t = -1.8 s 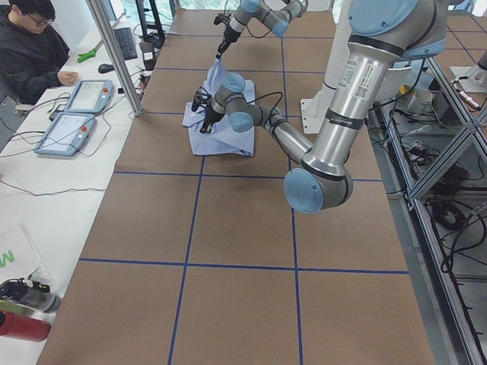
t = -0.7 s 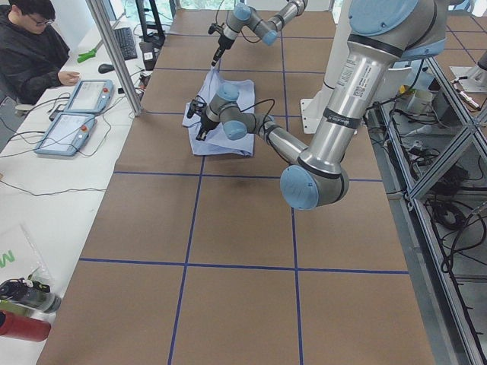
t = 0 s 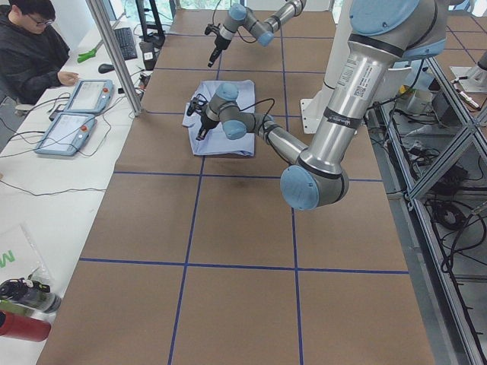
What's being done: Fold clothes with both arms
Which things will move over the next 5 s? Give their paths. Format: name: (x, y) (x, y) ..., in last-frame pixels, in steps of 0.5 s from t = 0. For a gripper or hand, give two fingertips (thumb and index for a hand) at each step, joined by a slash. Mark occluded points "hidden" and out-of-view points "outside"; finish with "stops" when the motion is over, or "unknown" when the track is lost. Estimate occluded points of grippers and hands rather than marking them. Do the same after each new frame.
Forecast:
light blue shirt: (221, 119) (221, 119) (221, 119) (221, 119) (221, 119) (221, 119) (216, 123) (209, 129) (203, 132) (199, 133) (196, 133)
person's hand: (75, 75)/(77, 78) (79, 64)/(81, 67) (84, 59)/(87, 61) (91, 65)/(96, 64) (91, 65)/(95, 66) stops
robot's left gripper: (198, 140)/(199, 137) (206, 140)/(213, 127) (233, 151)/(238, 135) (243, 153)/(247, 139) (244, 154)/(246, 145) (246, 150)/(246, 150) (236, 154)/(236, 154) (191, 163)/(191, 163) (154, 157)/(154, 157) (146, 148)/(148, 146) (156, 149)/(165, 135)
robot's right gripper: (210, 68)/(211, 66) (209, 63)/(214, 58) (209, 62)/(214, 57) (209, 62)/(214, 57) (209, 62)/(214, 57) (209, 62)/(214, 57) (209, 63)/(214, 58) (209, 63)/(214, 58) (209, 63)/(214, 58) (210, 65)/(215, 60) (216, 77)/(223, 71)

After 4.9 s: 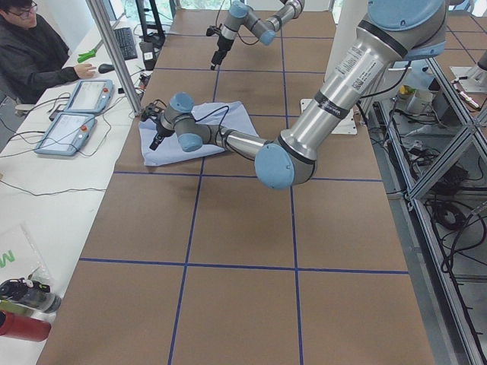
light blue shirt: (196, 133) (196, 133) (196, 133) (197, 133) (197, 133) (197, 133) (197, 133) (197, 133) (200, 131) (205, 129) (210, 126)
robot's left gripper: (153, 148)/(160, 138) (159, 149)/(169, 134) (160, 148)/(169, 134) (161, 150)/(170, 135) (161, 151)/(171, 136) (162, 151)/(171, 136) (162, 151)/(171, 136) (162, 151)/(172, 136) (162, 151)/(172, 136) (163, 150)/(172, 135) (187, 136)/(194, 120)
robot's right gripper: (213, 71)/(219, 66) (227, 90)/(235, 85) (234, 99)/(244, 95) (233, 107)/(243, 103) (236, 109)/(245, 105) (236, 110)/(244, 106) (234, 112)/(242, 109) (235, 113)/(239, 111) (235, 109)/(236, 109) (246, 98)/(247, 98) (256, 94)/(256, 94)

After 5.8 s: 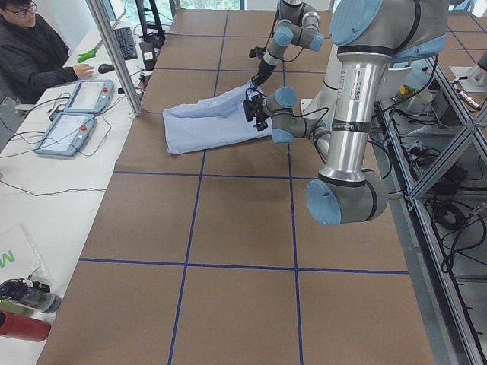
light blue shirt: (220, 121) (220, 121) (220, 121) (220, 121) (220, 120) (224, 119) (234, 115) (244, 110) (242, 112) (238, 114) (233, 117)
robot's left gripper: (254, 126)/(251, 108) (267, 135)/(262, 118) (274, 138)/(269, 121) (276, 136)/(271, 121) (276, 132)/(273, 121) (274, 125)/(274, 124) (278, 107)/(278, 106) (282, 86)/(282, 86) (255, 93)/(255, 92) (232, 98)/(232, 98) (222, 110)/(222, 110)
robot's right gripper: (254, 91)/(254, 91) (253, 91)/(253, 91) (253, 91)/(253, 90) (253, 91)/(253, 90) (253, 91)/(253, 90) (253, 90)/(253, 90) (260, 84)/(260, 83) (275, 66)/(275, 66) (264, 68)/(264, 68) (242, 74)/(243, 74) (221, 86)/(221, 86)

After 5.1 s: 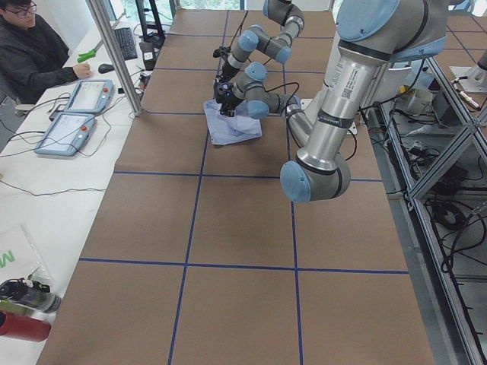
robot's left gripper: (220, 114)/(220, 114) (218, 127)/(217, 123) (217, 125)/(219, 111) (213, 131)/(222, 116) (199, 157)/(214, 144) (203, 184)/(216, 167) (204, 206)/(214, 186) (208, 225)/(220, 203) (223, 258)/(231, 232) (232, 265)/(238, 238) (225, 261)/(233, 234)
robot's right gripper: (217, 91)/(217, 91) (213, 100)/(214, 99) (205, 94)/(212, 88) (208, 68)/(214, 60) (219, 35)/(220, 26) (236, 11)/(235, 3) (255, 10)/(254, 2) stops

